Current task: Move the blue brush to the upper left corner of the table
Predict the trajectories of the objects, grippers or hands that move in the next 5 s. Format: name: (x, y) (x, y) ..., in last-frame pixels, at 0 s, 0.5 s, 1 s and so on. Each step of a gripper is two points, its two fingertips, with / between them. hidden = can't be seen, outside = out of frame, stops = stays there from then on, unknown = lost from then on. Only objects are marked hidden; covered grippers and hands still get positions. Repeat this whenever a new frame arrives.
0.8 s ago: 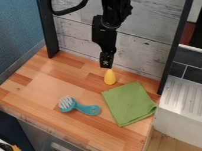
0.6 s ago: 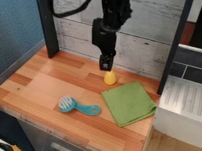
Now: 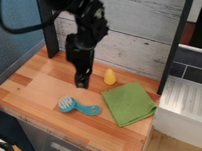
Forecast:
blue brush with white bristles: (77, 107) (77, 107) (76, 107) (70, 101) (60, 87) (58, 64) (64, 57) (64, 61) (63, 63) stops
black robot gripper: (80, 88)/(85, 83) (70, 111)/(76, 104) (70, 115)/(76, 107) (67, 109)/(71, 102) (59, 94)/(62, 89) (59, 70)/(61, 65) (64, 63)/(66, 58) (63, 67)/(66, 62) (62, 67)/(65, 63) (60, 64)/(64, 60) (58, 61)/(62, 57)

